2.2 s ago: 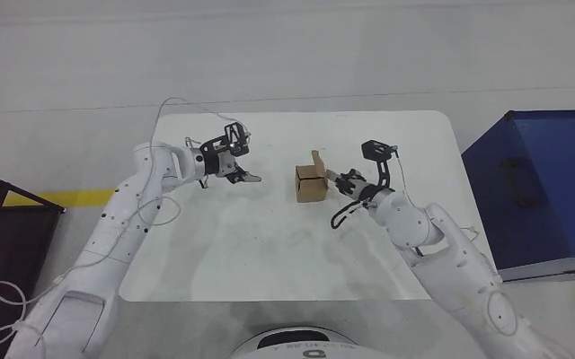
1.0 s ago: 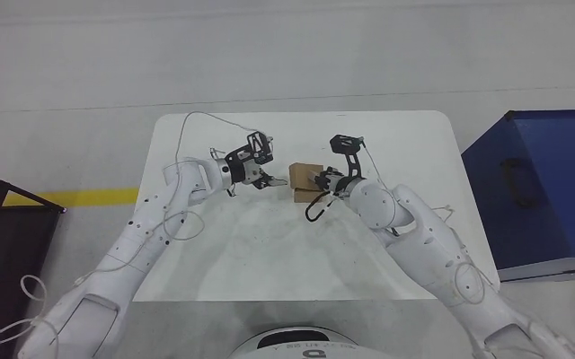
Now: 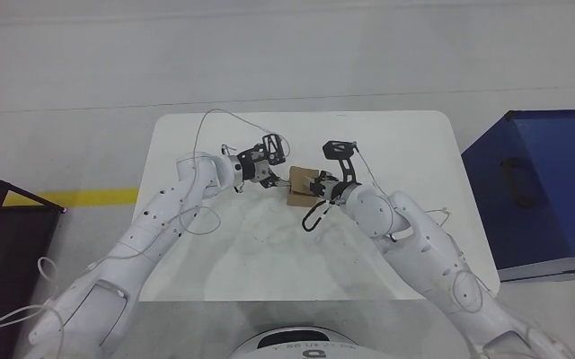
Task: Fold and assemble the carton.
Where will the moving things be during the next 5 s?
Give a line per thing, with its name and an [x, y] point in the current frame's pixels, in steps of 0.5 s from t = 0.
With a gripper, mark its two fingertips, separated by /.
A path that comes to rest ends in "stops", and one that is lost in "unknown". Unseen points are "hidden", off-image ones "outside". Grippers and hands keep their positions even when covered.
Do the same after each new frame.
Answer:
robot's left gripper: [278, 137]/[292, 186] [267, 140]/[283, 186] [275, 136]/[291, 183] [281, 132]/[295, 180] [274, 131]/[289, 179] [256, 120]/[277, 166] [273, 119]/[288, 167] [284, 118]/[297, 166] [283, 122]/[294, 170] [283, 125]/[291, 173] [268, 125]/[277, 173]
robot's right gripper: [299, 179]/[319, 179] [302, 183]/[318, 183] [304, 185]/[318, 184] [303, 183]/[318, 181] [302, 181]/[318, 179] [304, 170]/[322, 169] [308, 161]/[325, 165] [305, 163]/[322, 166] stops

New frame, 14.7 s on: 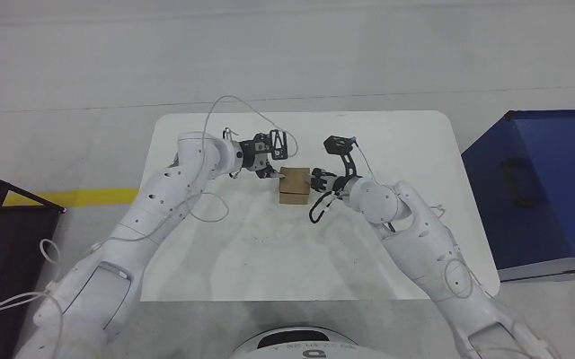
robot's left gripper: [280, 130]/[284, 180] [286, 132]/[285, 183] [285, 128]/[287, 179] [287, 133]/[287, 184] [289, 138]/[288, 188] [276, 127]/[283, 179] [254, 121]/[270, 172] [243, 120]/[264, 168] [225, 127]/[251, 165] [219, 132]/[247, 169] [217, 134]/[246, 171]
robot's right gripper: [303, 176]/[310, 176] [300, 175]/[312, 175] [300, 172]/[315, 172] [292, 177]/[323, 177] [294, 179]/[322, 179] [291, 185]/[321, 183] [291, 189]/[320, 186] [293, 176]/[333, 176] [284, 178]/[294, 177] [287, 183]/[287, 183] [284, 191]/[284, 191]

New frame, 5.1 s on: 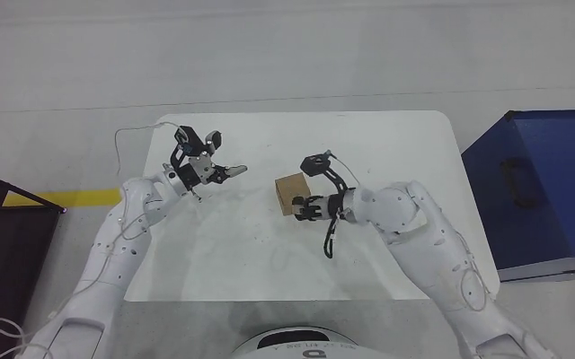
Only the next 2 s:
robot's left gripper: [219, 133]/[248, 170] [217, 120]/[248, 158] [215, 123]/[247, 161] [237, 121]/[259, 166] [261, 128]/[274, 176]
robot's right gripper: [290, 209]/[290, 209] [296, 215]/[296, 215] [299, 207]/[299, 207] [321, 193]/[322, 193] [350, 196]/[351, 196]

